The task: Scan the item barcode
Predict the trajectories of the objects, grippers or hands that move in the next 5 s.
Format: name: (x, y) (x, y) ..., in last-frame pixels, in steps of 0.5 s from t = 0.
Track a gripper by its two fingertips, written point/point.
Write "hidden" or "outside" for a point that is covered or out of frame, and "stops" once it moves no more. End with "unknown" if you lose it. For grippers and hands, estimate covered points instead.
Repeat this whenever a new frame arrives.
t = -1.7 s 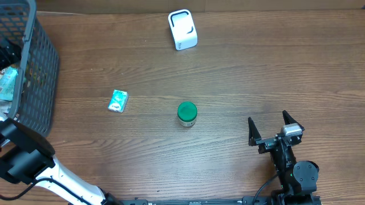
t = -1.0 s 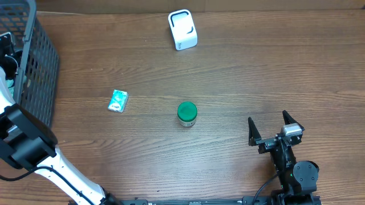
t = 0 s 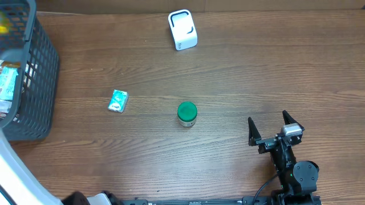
small yellow bottle with silver cap: (2, 24) (84, 60) (152, 91) (160, 97) stops
robot's left gripper: outside (87, 57)/(97, 50) (144, 89)/(152, 83) (152, 95)/(160, 90) (148, 99)/(169, 86) (137, 54)/(169, 47) (13, 3)/outside outside outside/(14, 82) outside/(24, 90) outside/(26, 91)

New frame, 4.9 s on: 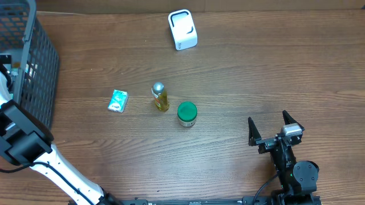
teal wet wipes packet: (8, 84) hidden hidden (64, 16) (90, 49) (116, 82) (133, 107) (141, 120) stops
brown and beige snack pouch: (8, 92) hidden hidden (97, 142) (101, 151) (103, 157) (103, 157) (103, 157) (102, 157) (101, 157) (102, 153)
robot's left gripper: outside/(24, 88) (1, 97)/(11, 95) outside (14, 23)/(29, 20) (93, 78)/(105, 76) (112, 100)/(124, 98) (114, 102)/(140, 97) (107, 109)/(133, 101) (118, 142)/(118, 142) (112, 153)/(113, 152) (117, 134)/(117, 134)

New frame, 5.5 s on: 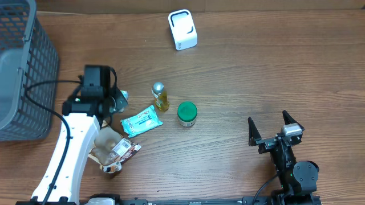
small teal tissue pack: (118, 101) (118, 101) (121, 100) (141, 99) stops
brown and beige snack pouch: (104, 143) (104, 143) (104, 143) (104, 143) (104, 143) (104, 143) (105, 142) (106, 138) (107, 133) (104, 138) (104, 138)
robot's left gripper: (114, 103)/(114, 103) (105, 95)/(108, 94) (109, 99)/(111, 98) (131, 97)/(131, 97) (104, 108)/(105, 108) (103, 147)/(111, 140) (101, 160)/(122, 140) (102, 147)/(118, 132) (102, 132)/(120, 123) (101, 144)/(124, 132) (96, 154)/(109, 136)

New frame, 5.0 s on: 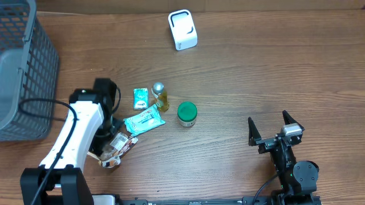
brown and beige snack pouch: (104, 138) (100, 138) (92, 134) (103, 126) (110, 120) (109, 118) (109, 111) stops
robot's left gripper: (96, 154)/(109, 136) (99, 152)/(104, 143) (100, 140)/(100, 139) (103, 131)/(111, 126) (95, 134)/(109, 125) (100, 128)/(106, 124) (104, 113)/(108, 111) (106, 109)/(111, 107) (84, 78)/(111, 69) stops

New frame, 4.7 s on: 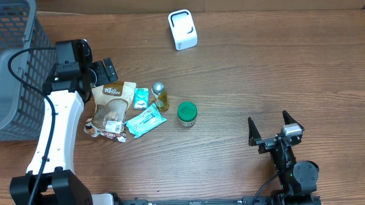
robot's right gripper: (252, 118)/(282, 111) (258, 116)/(290, 112) (261, 112)/(294, 108) (252, 117)/(282, 110) (272, 121)/(309, 109) (252, 107)/(280, 91) (231, 86)/(252, 80) (217, 85)/(238, 91) (194, 97)/(222, 96) (180, 102)/(208, 99) (178, 107)/(204, 103)

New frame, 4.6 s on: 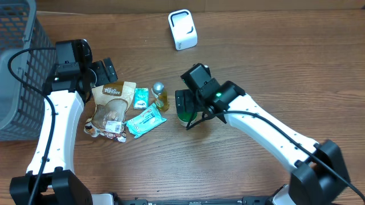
jar with green lid: (187, 114) (187, 114) (187, 114) (187, 114) (189, 114) (196, 112) (206, 110) (216, 107) (220, 106) stops
robot's right gripper: (180, 103)/(207, 99) (178, 107)/(204, 103) (174, 110)/(201, 105) (175, 110)/(201, 105) (181, 112)/(207, 107) (194, 109)/(221, 106) (213, 103)/(240, 104) (210, 98)/(238, 100) (211, 90)/(239, 94) (211, 101)/(237, 104) (211, 104)/(237, 107)

